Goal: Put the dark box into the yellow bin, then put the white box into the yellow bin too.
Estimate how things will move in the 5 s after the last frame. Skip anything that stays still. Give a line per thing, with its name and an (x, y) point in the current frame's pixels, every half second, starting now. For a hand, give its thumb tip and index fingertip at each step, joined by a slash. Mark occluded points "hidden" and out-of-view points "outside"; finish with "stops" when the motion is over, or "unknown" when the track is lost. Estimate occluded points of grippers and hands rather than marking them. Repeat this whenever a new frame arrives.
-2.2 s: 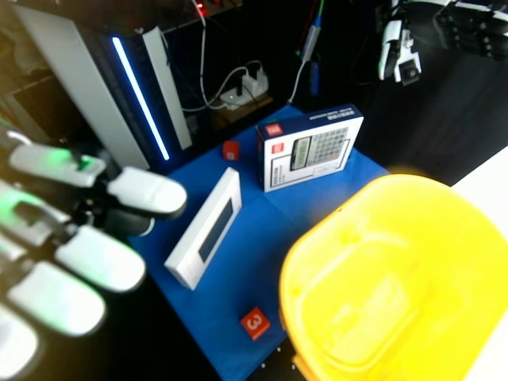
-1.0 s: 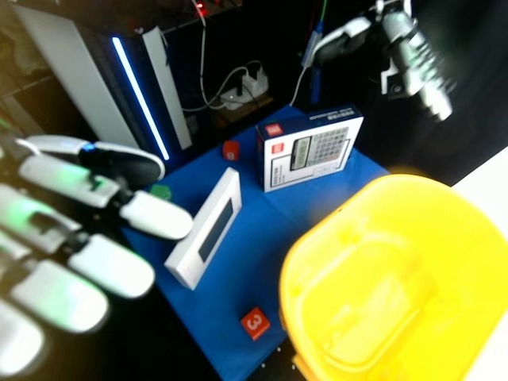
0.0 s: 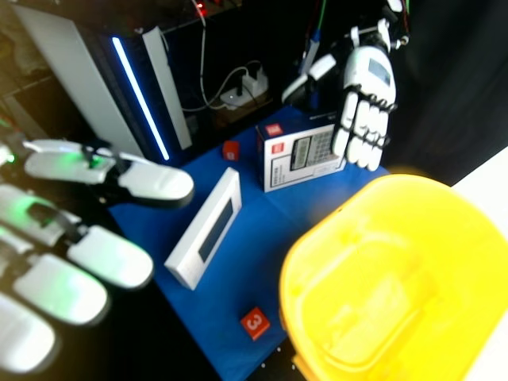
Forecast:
dark blue calculator box: (309, 148) (305, 146) (302, 145) (306, 141) (319, 121) (347, 83) (405, 65) (439, 91) (455, 111) (452, 127) (435, 183)
left robot hand: (163, 181)/(192, 189) (163, 179)/(194, 190) (163, 177)/(196, 191) (165, 176)/(198, 190) (172, 173)/(208, 186) (199, 164)/(240, 168) (219, 153)/(267, 147) (234, 137)/(291, 125) (246, 123)/(311, 103) (253, 115)/(320, 89) (258, 110)/(324, 82)
right robot hand: (285, 100)/(337, 154) (294, 108)/(327, 154) (304, 116)/(317, 154) (316, 117)/(317, 150) (332, 94)/(332, 132) (365, 50)/(368, 99) (412, 21)/(427, 68) (429, 52)/(465, 74) (436, 78)/(489, 90) (435, 96)/(488, 117) (429, 136)/(487, 144)

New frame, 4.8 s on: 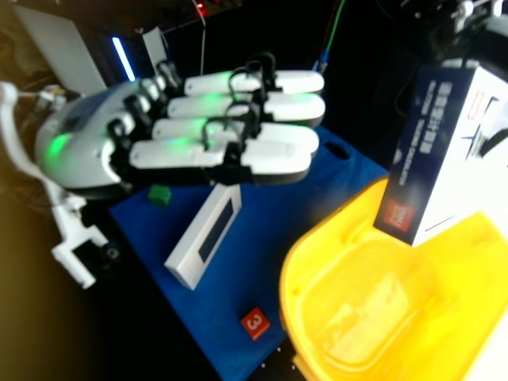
dark blue calculator box: (449, 154) (413, 227) (383, 308) (376, 303) stops
slim white box: (205, 229) (205, 229) (205, 229) (205, 229) (205, 229) (205, 229) (205, 229) (205, 229) (205, 229) (212, 225) (218, 221)
left robot hand: (257, 111)/(323, 83) (258, 107)/(325, 79) (260, 104)/(327, 75) (249, 113)/(312, 90) (228, 134)/(287, 127) (218, 150)/(280, 157) (211, 168)/(276, 187) (217, 176)/(283, 198) (211, 192)/(278, 216) (214, 195)/(265, 210) (216, 198)/(252, 205)
right robot hand: (433, 127)/(479, 144) (423, 150)/(497, 143) (419, 162)/(506, 143) (421, 144)/(506, 128) (412, 134)/(506, 124) (396, 131)/(506, 125) (377, 121)/(506, 131) (371, 102)/(505, 113) (379, 94)/(506, 94) (377, 98)/(501, 105) (375, 102)/(494, 116)

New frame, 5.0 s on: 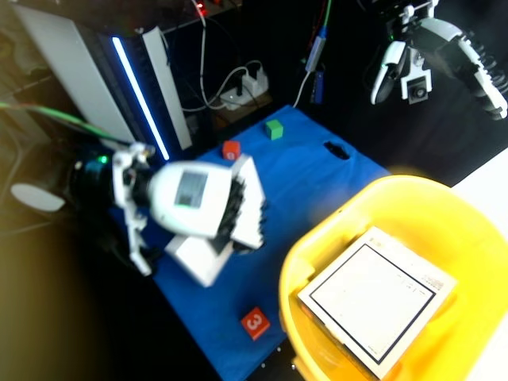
slim white box: (218, 221) (244, 202) (269, 183) (300, 179) (313, 208) (319, 254) (324, 248) (329, 243) (323, 257) (353, 275) (361, 256)
left robot hand: (216, 198)/(252, 205) (240, 177)/(286, 177) (265, 156)/(320, 149) (297, 149)/(362, 138) (300, 176)/(368, 170) (308, 213)/(379, 211) (313, 206)/(420, 205) (317, 200)/(460, 198) (314, 213)/(468, 221) (346, 216)/(505, 211) (357, 198)/(506, 187)
right robot hand: (375, 102)/(494, 116) (372, 103)/(492, 118) (369, 104)/(490, 120) (362, 97)/(483, 119) (340, 87)/(475, 100) (325, 85)/(468, 89) (323, 85)/(464, 90) (320, 85)/(460, 92) (314, 83)/(453, 97) (313, 81)/(452, 94) (308, 82)/(448, 94)

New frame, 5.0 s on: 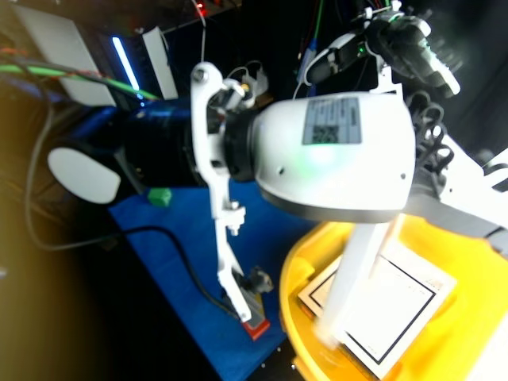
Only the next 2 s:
slim white box: (361, 256) (381, 287) (389, 299) stops
left robot hand: (357, 198)/(506, 187) (364, 187)/(506, 164) (353, 160)/(506, 125) (322, 140)/(506, 99) (294, 135)/(506, 87)
right robot hand: (308, 82)/(448, 94) (305, 81)/(446, 96) (305, 82)/(444, 96) (312, 83)/(453, 96) (321, 83)/(465, 95)

